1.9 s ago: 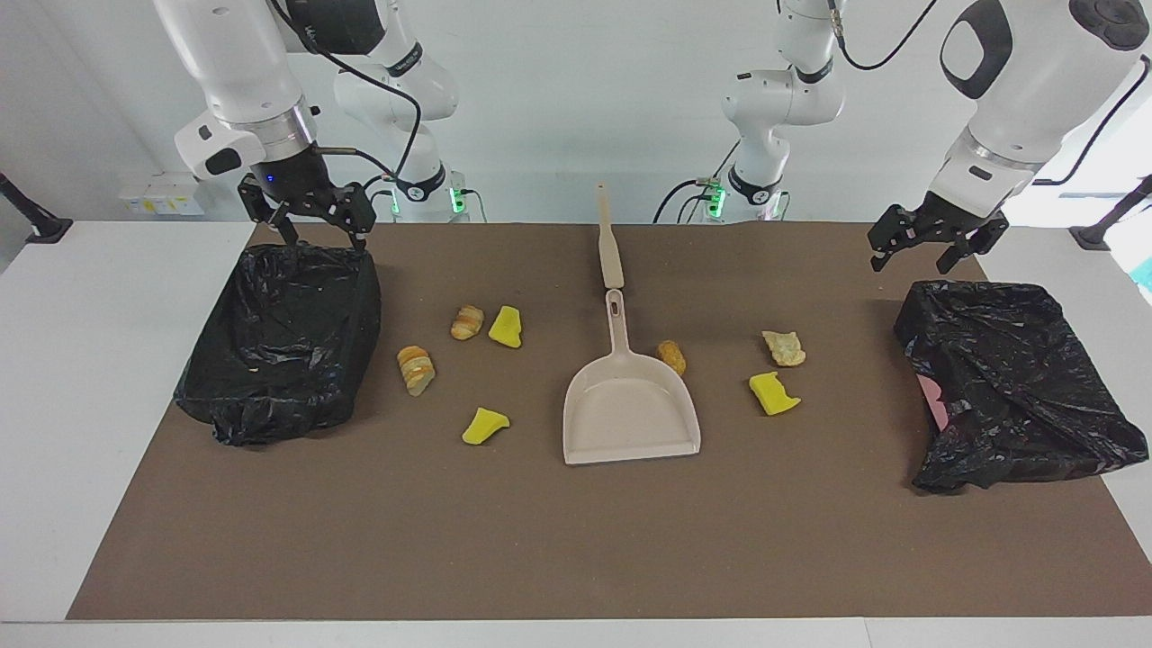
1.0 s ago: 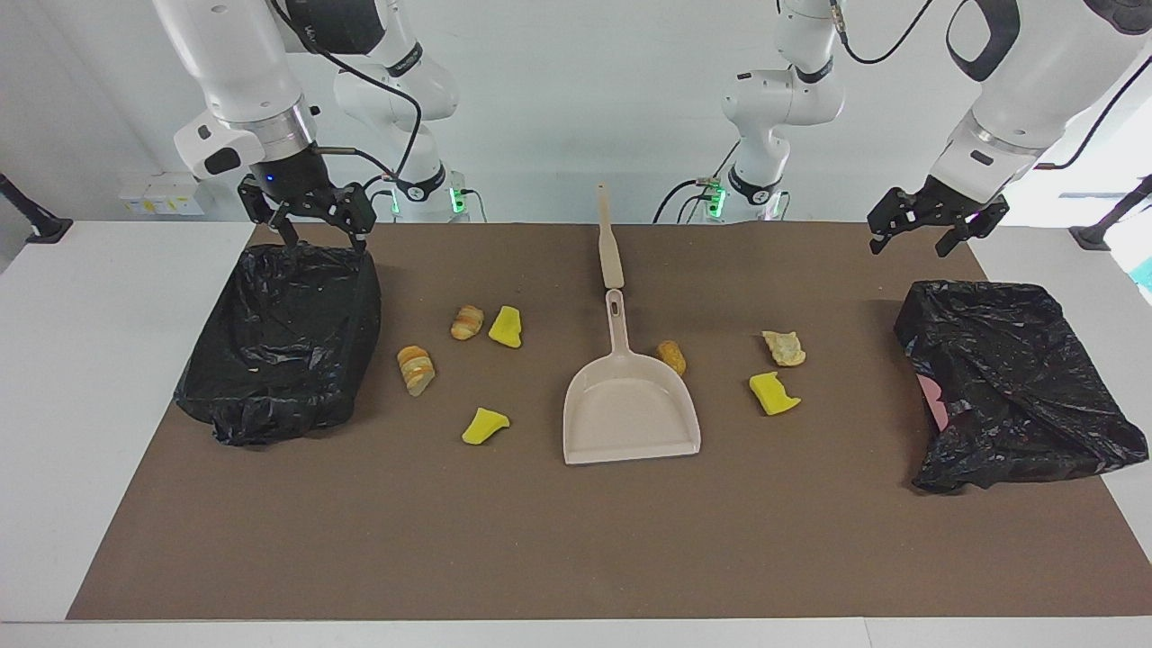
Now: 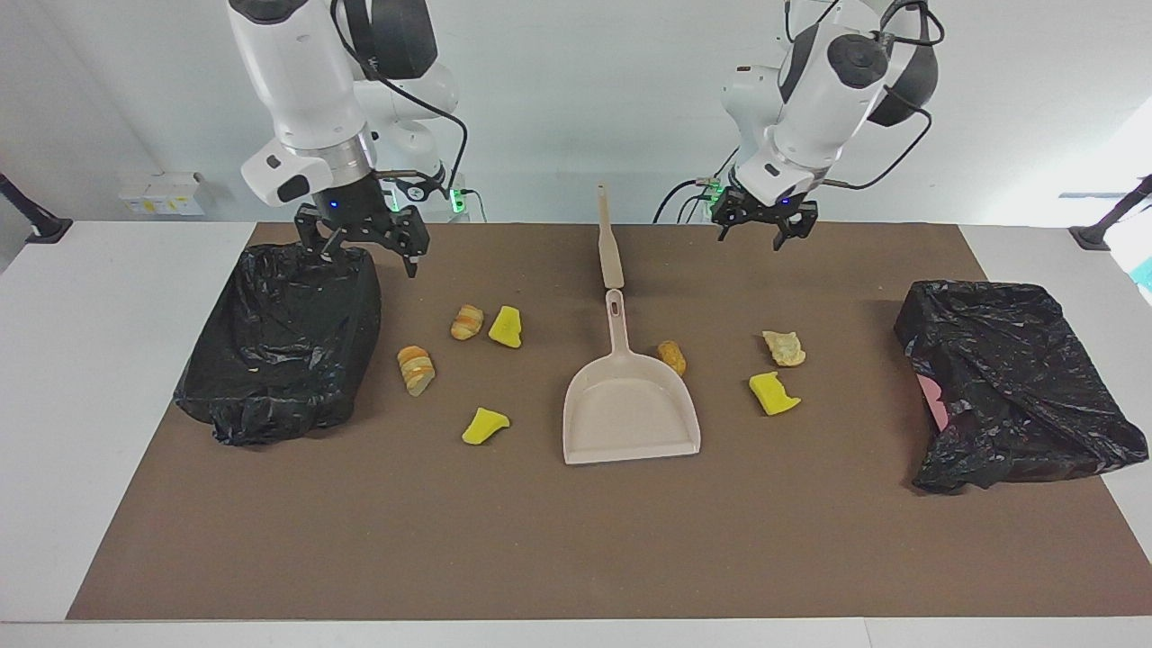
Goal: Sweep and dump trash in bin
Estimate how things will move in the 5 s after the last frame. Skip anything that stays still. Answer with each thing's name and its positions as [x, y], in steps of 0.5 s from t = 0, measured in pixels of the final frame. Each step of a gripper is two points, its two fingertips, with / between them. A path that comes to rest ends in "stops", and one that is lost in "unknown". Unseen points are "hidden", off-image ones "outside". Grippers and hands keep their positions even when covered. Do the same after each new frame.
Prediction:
beige dustpan: [630, 398] [630, 398] [630, 398] [630, 398] [630, 398] [631, 400] [630, 403] [613, 407] [600, 388] [577, 377] [574, 367]
beige hand brush: [608, 243] [608, 243] [608, 243] hidden hidden [652, 261] [673, 272] [716, 296] [807, 318] [814, 342] [772, 348]
brown bread roll: [671, 356] [671, 356] [671, 356] [671, 356] [671, 356] [671, 356] [671, 356] [671, 358] [670, 358] [658, 340] [657, 338]
pastry piece with pale underside: [783, 347] [783, 347] [783, 347] [783, 347] [783, 347] [783, 347] [783, 347] [783, 347] [783, 347] [778, 346] [745, 339]
yellow sponge piece: [774, 392] [774, 392] [774, 392] [774, 392] [774, 392] [774, 392] [774, 392] [774, 392] [774, 392] [774, 392] [747, 388]
robot's left gripper: [725, 239]/[776, 247] [636, 232]/[682, 238] [593, 226]/[635, 231] [584, 226]/[619, 227] [595, 227]/[607, 227] [618, 232]/[629, 230] [651, 242]/[662, 239] [694, 263]/[706, 260] [781, 290]/[793, 287] [791, 316]/[803, 313] [752, 318]/[764, 318]
robot's right gripper: [343, 271]/[406, 273] [458, 314]/[517, 313] [541, 328]/[594, 325] [583, 345]/[632, 337] [588, 337]/[634, 329] [599, 339]/[626, 334] [604, 340]/[619, 337] [557, 348]/[572, 340] [534, 351]/[543, 338] [509, 360]/[513, 346] [505, 358]/[507, 344]

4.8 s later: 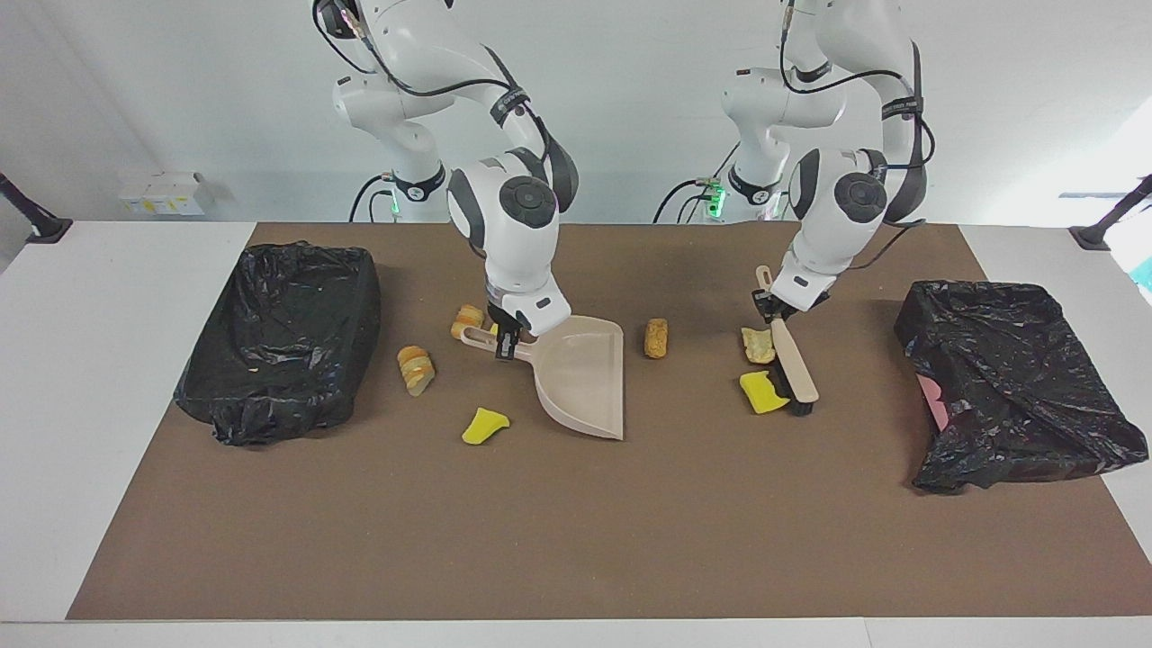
beige dustpan: [571, 371] [581, 360] [585, 355] [585, 355] [585, 355] [585, 355] [585, 355] [585, 355] [578, 358] [539, 363] [437, 345]
beige hand brush: [788, 351] [745, 343] [699, 337] [653, 330] [669, 326] [716, 323] [699, 322] [630, 300] [659, 312] [657, 293] [630, 276]
brown bread roll: [657, 338] [657, 338] [636, 342] [598, 350] [578, 351] [577, 349] [578, 349] [574, 354] [569, 358] [530, 363] [425, 343]
pastry piece with pale underside: [760, 344] [720, 331] [696, 331] [685, 341] [680, 346] [682, 345] [671, 342] [594, 327] [596, 329] [564, 334] [469, 315]
yellow sponge piece: [763, 392] [718, 381] [674, 379] [631, 383] [612, 385] [612, 385] [612, 385] [612, 385] [607, 390] [566, 399] [457, 381]
robot's left gripper: [766, 321]/[779, 319] [725, 312]/[737, 313] [682, 305]/[694, 304] [620, 295]/[632, 296] [640, 293]/[652, 292] [710, 294]/[721, 290] [672, 295]/[683, 293] [621, 273]/[633, 275] [642, 286]/[654, 285] [641, 267]/[652, 266] [611, 248]/[623, 247]
robot's right gripper: [504, 360]/[507, 346] [516, 354]/[517, 340] [521, 352]/[521, 338] [520, 352]/[521, 338] [520, 352]/[521, 338] [520, 352]/[521, 338] [520, 352]/[521, 338] [520, 352]/[521, 338] [515, 354]/[516, 340] [475, 355]/[478, 341] [354, 334]/[361, 319]

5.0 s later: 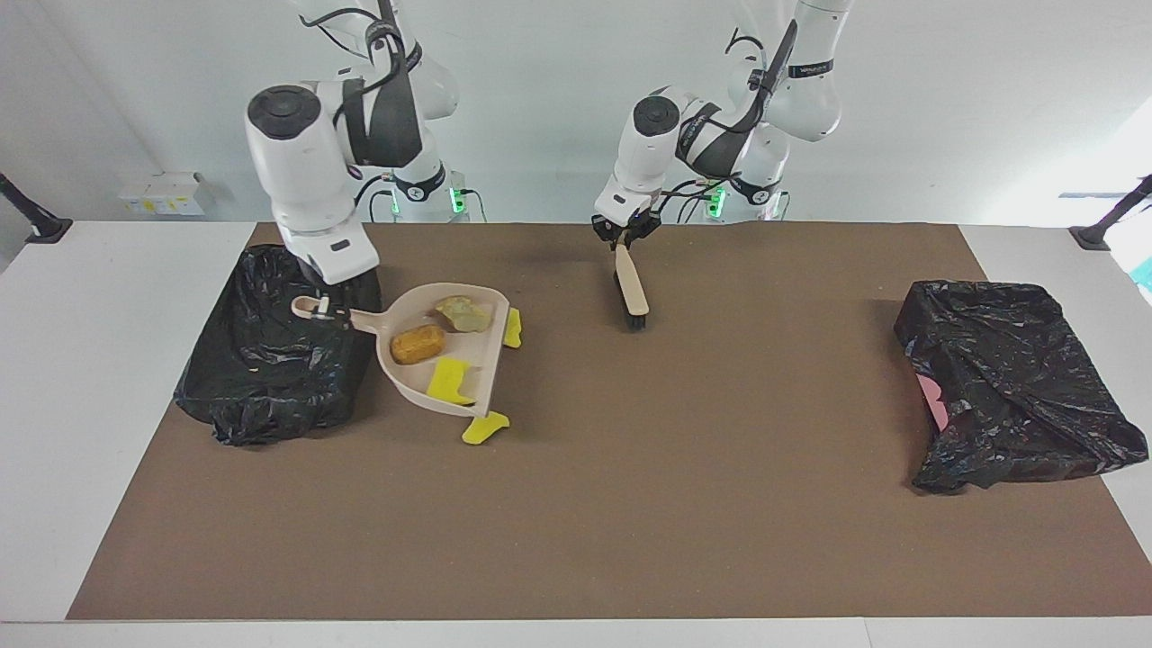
beige dustpan: [430, 344] [306, 319] [231, 300] [225, 298] [229, 293] [232, 283] [236, 274] [237, 260] [229, 245] [228, 246] [268, 290]
brown bread roll: [418, 342] [291, 316] [216, 296] [250, 302] [312, 336] [297, 363] [294, 366] [295, 365] [295, 365] [295, 365] hidden
pastry piece with pale underside: [463, 313] [344, 288] [276, 272] [282, 276] [323, 302] [331, 311] [331, 311] [331, 311] [331, 311] [331, 311] hidden
yellow sponge piece: [450, 380] [312, 353] [240, 334] [246, 336] [251, 334] [256, 324] [265, 316] [279, 313] [288, 321] [279, 328] hidden
robot's left gripper: [612, 249]/[623, 248] [606, 256]/[633, 253] [637, 288]/[679, 282] [724, 304]/[771, 302] [810, 301]/[861, 302] [879, 279]/[937, 280] [877, 270]/[936, 274] [886, 257]/[946, 260] [890, 245]/[953, 248] stops
robot's right gripper: [345, 332]/[352, 317] [205, 302]/[215, 287] [131, 273]/[141, 259] [134, 273]/[141, 257] [141, 259]/[149, 243] [147, 242]/[155, 227] [162, 234]/[169, 218] [164, 210]/[170, 195] [166, 201]/[172, 186] [156, 195]/[161, 179] [179, 246]/[185, 231]

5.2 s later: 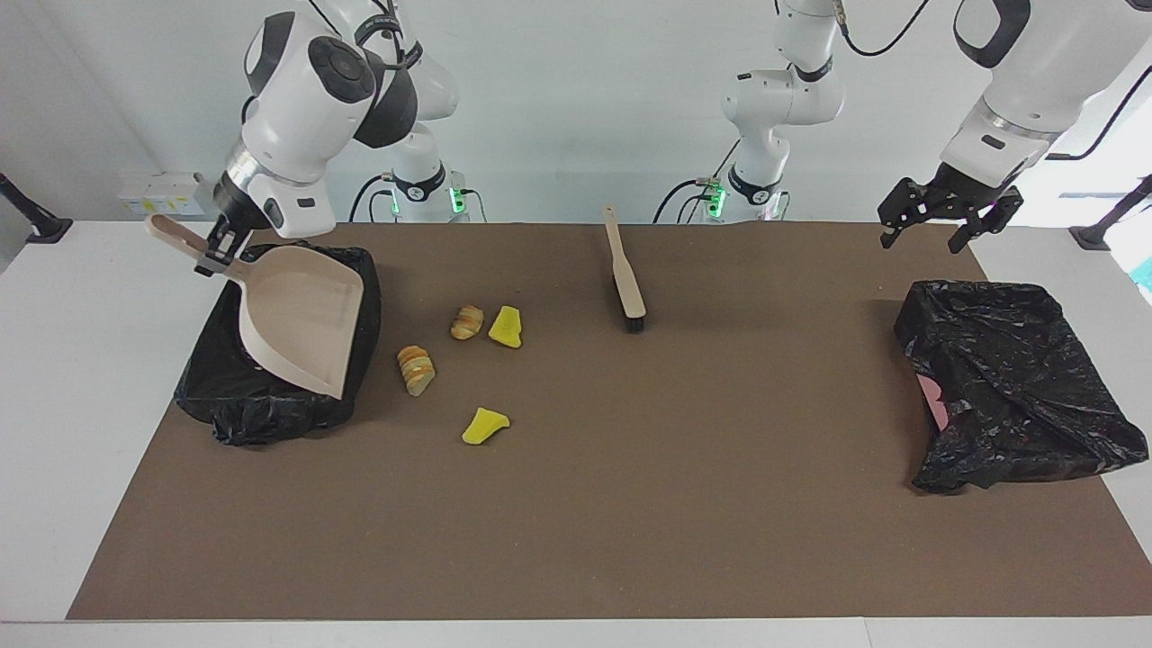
beige dustpan: [288, 311] [418, 401] [517, 435] [597, 439] [640, 429] stops
robot's left gripper: [888, 244]/[951, 247] [888, 243]/[951, 247] [888, 243]/[951, 247] [885, 241]/[948, 245] [882, 238]/[944, 242] [865, 245]/[926, 250] [820, 268]/[880, 277] [771, 311]/[829, 325] [704, 355]/[758, 366] [645, 358]/[696, 366] [617, 358]/[657, 357]
robot's right gripper: [199, 268]/[207, 253] [346, 339]/[360, 328] [473, 361]/[492, 355] [582, 364]/[599, 364] [626, 358]/[643, 357] [628, 361]/[645, 361] [622, 354]/[656, 352] [606, 298]/[647, 295] [606, 238]/[642, 232] [601, 236]/[633, 230] [606, 237]/[622, 235]

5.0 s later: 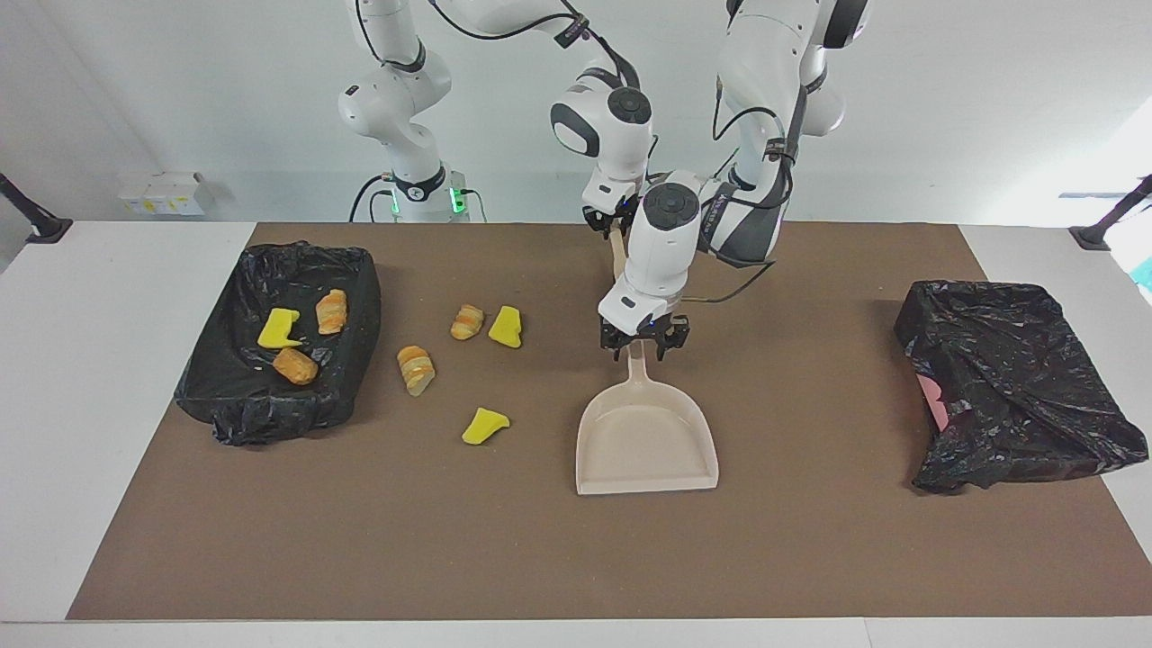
beige dustpan: [644, 428] [649, 428] [648, 427] [654, 430] [688, 438] [733, 446] [726, 438] [709, 409] [689, 374] [665, 351] [645, 347]
beige hand brush: [626, 275] [626, 275] [626, 275] [614, 265] [570, 267] [487, 284] [446, 293] [485, 307] [511, 323] [471, 338] [411, 342]
small golden pastry piece: [466, 322] [466, 322] [466, 322] [466, 322] [466, 322] [466, 322] [466, 322] [495, 337] [523, 351] [536, 358] [536, 358]
yellow sponge wedge: [506, 326] [506, 326] [506, 326] [506, 326] [506, 326] [506, 326] [506, 326] [525, 337] [550, 349] [563, 356] [563, 356]
robot's left gripper: [616, 357]/[659, 357] [630, 362]/[646, 361] [631, 361]/[652, 361] [636, 361]/[652, 361] [670, 362]/[688, 363] [741, 362]/[759, 367] [768, 362]/[784, 372] [771, 359]/[782, 374] [764, 343]/[770, 358] [730, 320]/[735, 334] [704, 312]/[710, 324]
robot's right gripper: [606, 237]/[623, 234] [607, 239]/[622, 236] [610, 239]/[621, 237] [603, 232]/[615, 231] [565, 223]/[577, 224] [496, 241]/[508, 246] [466, 250]/[477, 257] [510, 262]/[521, 267] [540, 283]/[552, 287] [481, 283]/[493, 289] [427, 296]/[439, 303]

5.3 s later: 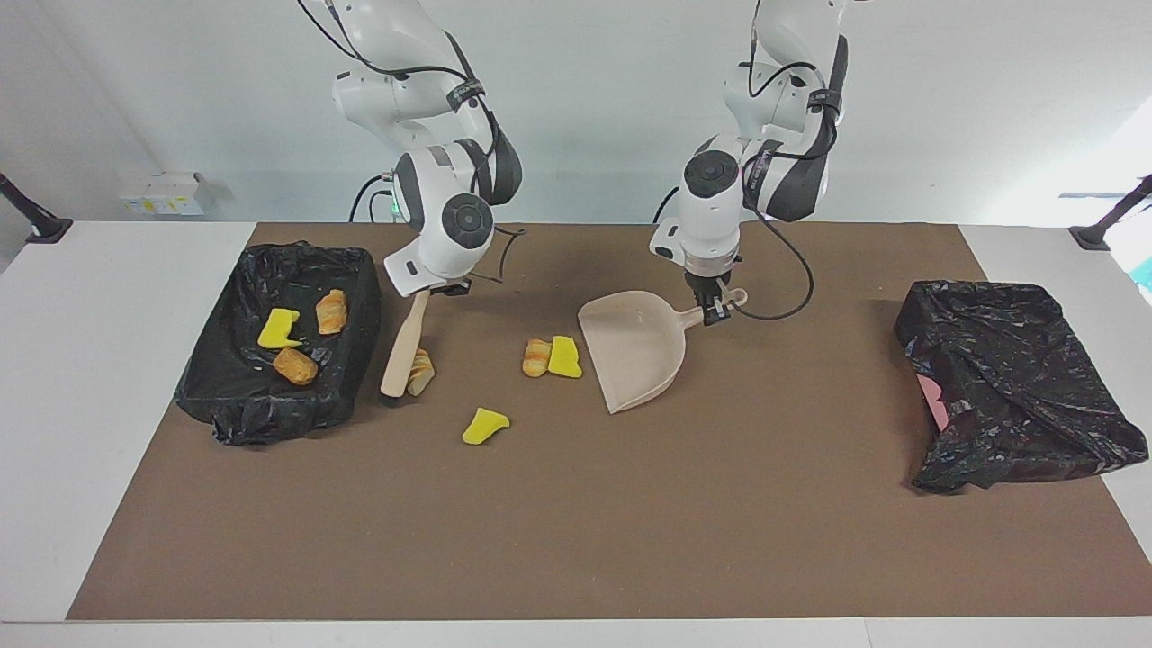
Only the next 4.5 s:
beige hand brush: [407, 338] [460, 348] [491, 348] [457, 359] [481, 345] [545, 322] [539, 338] [467, 398] [479, 420] [543, 383]
small golden pastry piece: [536, 358] [536, 358] [542, 355] [544, 355] [547, 352] [578, 337] [590, 334] stops
yellow sponge wedge: [563, 356] [563, 356] [576, 352] [578, 351] [583, 346] [622, 329] [639, 322] stops
striped croissant piece: [416, 369] [464, 374] [511, 377] [517, 378] [530, 377] [600, 366] [630, 362] stops
curved yellow sponge piece: [484, 425] [486, 426] [503, 437] [506, 439] [506, 439] [506, 439] [506, 439] [506, 439] [515, 437] [567, 391]
robot's right gripper: [418, 287]/[431, 292] [449, 297]/[462, 297] [490, 297]/[503, 296] [434, 305]/[448, 304] [453, 300]/[466, 298] [538, 273]/[550, 269] [540, 280]/[554, 277] [444, 345]/[459, 343] [446, 382]/[460, 379] [515, 333]/[528, 329]

